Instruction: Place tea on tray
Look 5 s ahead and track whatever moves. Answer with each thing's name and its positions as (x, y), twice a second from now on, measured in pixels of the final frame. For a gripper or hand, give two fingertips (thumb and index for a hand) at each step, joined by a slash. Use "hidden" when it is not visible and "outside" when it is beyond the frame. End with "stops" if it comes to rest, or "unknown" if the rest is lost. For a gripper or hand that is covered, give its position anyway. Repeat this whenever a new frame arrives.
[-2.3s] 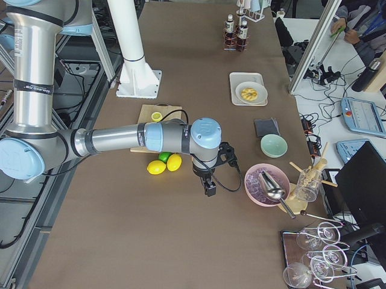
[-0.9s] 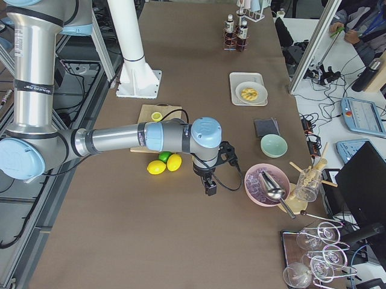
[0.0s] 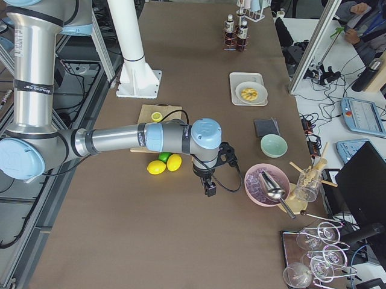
hand on the left: (356, 9)/(351, 11) (352, 11)/(347, 13) (347, 13)/(342, 15) (339, 23)/(333, 25) (337, 25)/(329, 29) (336, 26)/(328, 30) (337, 27)/(328, 32) stops
hand on the right: (347, 31)/(345, 36) (347, 31)/(345, 36) (347, 31)/(344, 36) (346, 31)/(343, 36) (345, 31)/(342, 36) (345, 32)/(341, 36) (345, 35)/(340, 37) (343, 37)/(338, 39) (342, 39)/(336, 41) stops

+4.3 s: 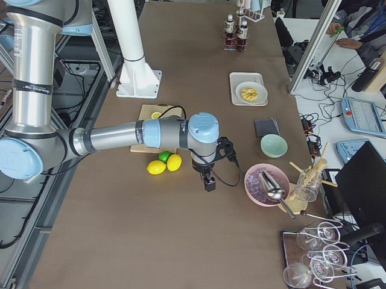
dark tea bottle with white cap: (229, 31) (229, 31) (229, 31) (229, 31) (229, 31) (229, 31) (229, 28) (228, 22) (226, 14) (224, 12) (221, 27)

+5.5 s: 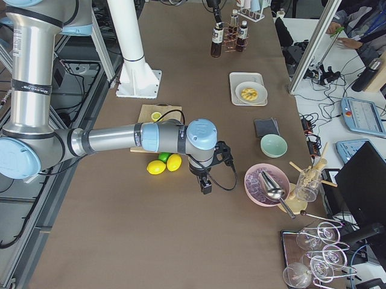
dark tea bottle with white cap: (217, 42) (210, 58) (206, 67) (204, 71) (202, 73) stops
left gripper: (207, 193)/(206, 190) (207, 194)/(206, 191) (207, 194)/(206, 191) (207, 195)/(206, 192) (207, 195)/(205, 192) (207, 195)/(205, 192) (217, 172)/(216, 169) (231, 137)/(229, 134) (217, 96)/(216, 94) (206, 73)/(206, 70) (202, 68)/(201, 66)
right gripper: (220, 28)/(219, 25) (212, 45)/(212, 42) (208, 55)/(208, 53) (207, 60)/(206, 58) (206, 62)/(205, 59) (206, 64)/(205, 61) (210, 56)/(209, 52) (217, 43)/(216, 40) outside outside outside

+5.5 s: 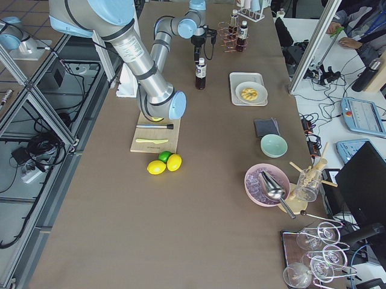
dark tea bottle with white cap: (200, 75) (200, 75) (202, 74) (203, 72) (219, 66) (232, 63) (239, 65) (245, 67) stops
left gripper: (197, 64)/(197, 61) (198, 64)/(198, 61) (199, 63)/(199, 61) (201, 62)/(201, 60) (218, 55)/(218, 53) (233, 51)/(233, 49) (240, 53)/(240, 51) (247, 55)/(247, 53) (250, 56)/(250, 53) (251, 60)/(251, 57) (256, 82)/(255, 78)

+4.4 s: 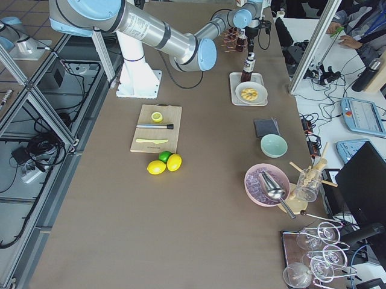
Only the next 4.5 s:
left gripper: (250, 56)/(250, 52) (255, 78)/(255, 74) (260, 99)/(259, 95) (247, 136)/(246, 132) (232, 175)/(230, 171) (216, 214)/(214, 211) (217, 215)/(214, 211) (218, 212)/(216, 209) stops

